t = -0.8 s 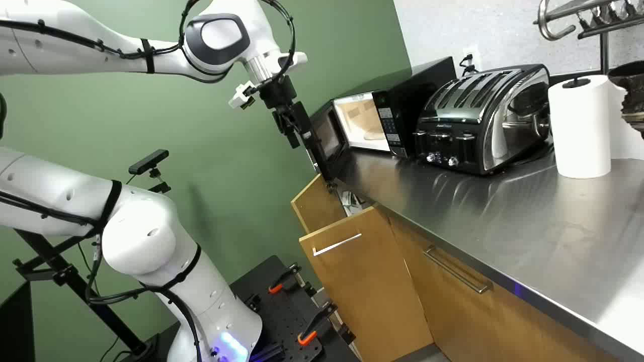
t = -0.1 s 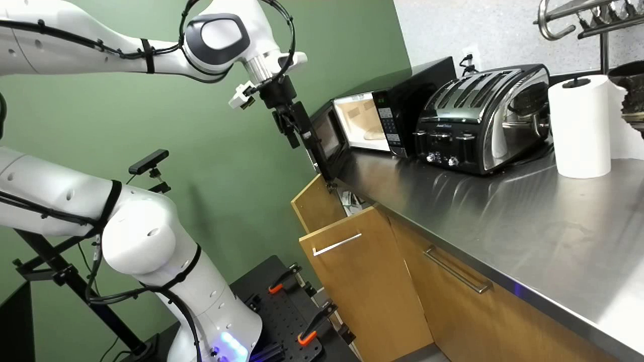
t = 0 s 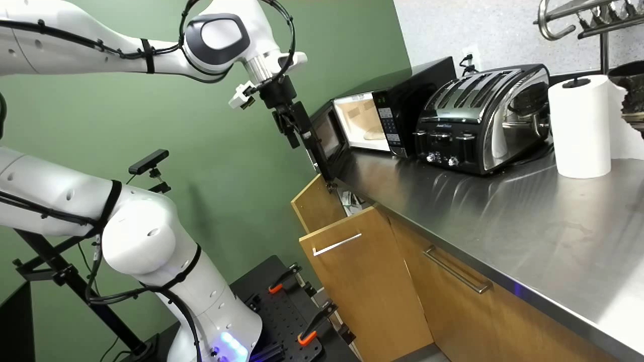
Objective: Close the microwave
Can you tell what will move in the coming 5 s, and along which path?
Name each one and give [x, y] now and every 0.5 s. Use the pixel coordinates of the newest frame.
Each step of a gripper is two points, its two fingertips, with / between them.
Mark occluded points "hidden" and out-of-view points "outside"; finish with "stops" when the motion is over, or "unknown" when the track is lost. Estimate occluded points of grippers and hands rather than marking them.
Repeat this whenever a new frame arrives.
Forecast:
black microwave door: [327, 139] [327, 139] [327, 139] [327, 139] [327, 139] [327, 139] [327, 139] [327, 139] [330, 139] [334, 138] [344, 135]
gripper: [311, 147]/[297, 147] [311, 147]/[297, 147] [308, 116]/[293, 125] [290, 103]/[278, 118] [291, 103]/[279, 118] [286, 90]/[279, 112] [293, 94]/[292, 110] [292, 122]/[292, 124] [304, 130]/[304, 130] [317, 130]/[317, 130] [333, 118]/[332, 118]

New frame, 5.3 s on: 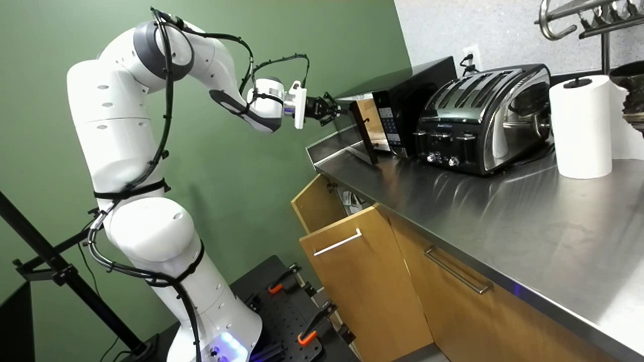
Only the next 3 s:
gripper: [346, 113]/[346, 113] [361, 105]/[361, 105] [365, 101]/[365, 101] [364, 101]/[364, 102] [369, 99]/[369, 100] [369, 99]/[369, 100] [358, 95]/[358, 95]

